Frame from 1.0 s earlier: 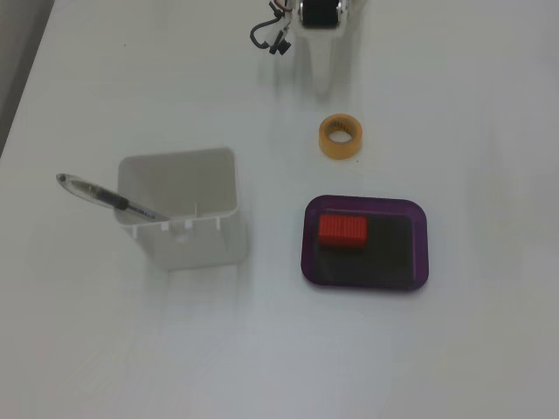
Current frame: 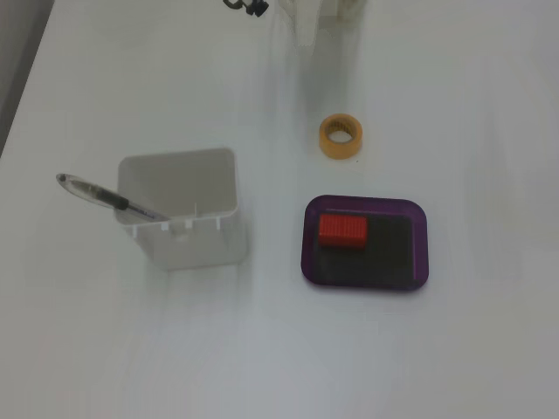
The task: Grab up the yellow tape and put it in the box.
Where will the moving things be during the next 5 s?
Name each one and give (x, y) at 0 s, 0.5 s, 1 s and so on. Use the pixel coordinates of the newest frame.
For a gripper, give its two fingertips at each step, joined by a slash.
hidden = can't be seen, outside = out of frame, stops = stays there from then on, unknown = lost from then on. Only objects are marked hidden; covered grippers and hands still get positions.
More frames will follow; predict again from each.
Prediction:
yellow tape roll: (341, 136) (341, 136) (341, 136) (374, 110) (434, 118) (428, 201) (402, 237) stops
white robot gripper: (305, 51)/(307, 51) (341, 120)/(339, 98) (341, 135)/(339, 120) (371, 107)/(369, 97) (429, 113)/(425, 106) (423, 196)/(420, 188) (402, 233)/(398, 221) (405, 242)/(398, 220) outside outside (368, 40)/(360, 30)

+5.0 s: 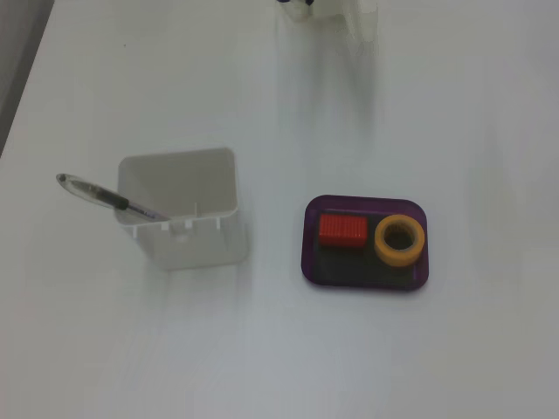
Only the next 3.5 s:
white robot gripper: (368, 40)/(360, 30) (324, 85)/(324, 79) (320, 103)/(321, 94) (321, 93)/(321, 88) stops

